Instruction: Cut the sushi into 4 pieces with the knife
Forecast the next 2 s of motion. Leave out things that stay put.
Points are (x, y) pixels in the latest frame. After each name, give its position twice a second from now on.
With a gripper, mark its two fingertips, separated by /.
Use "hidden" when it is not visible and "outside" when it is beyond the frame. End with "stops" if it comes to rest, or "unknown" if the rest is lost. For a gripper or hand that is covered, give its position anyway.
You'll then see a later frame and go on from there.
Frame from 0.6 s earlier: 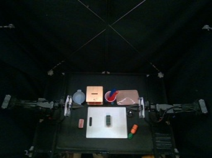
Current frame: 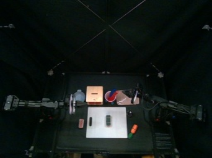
robot's left gripper: (85, 104)/(85, 104) (86, 98)/(86, 98) stops
robot's right gripper: (124, 92)/(124, 91) (120, 82)/(124, 79) (115, 87)/(119, 84) (114, 91)/(118, 88) (113, 94)/(116, 91)

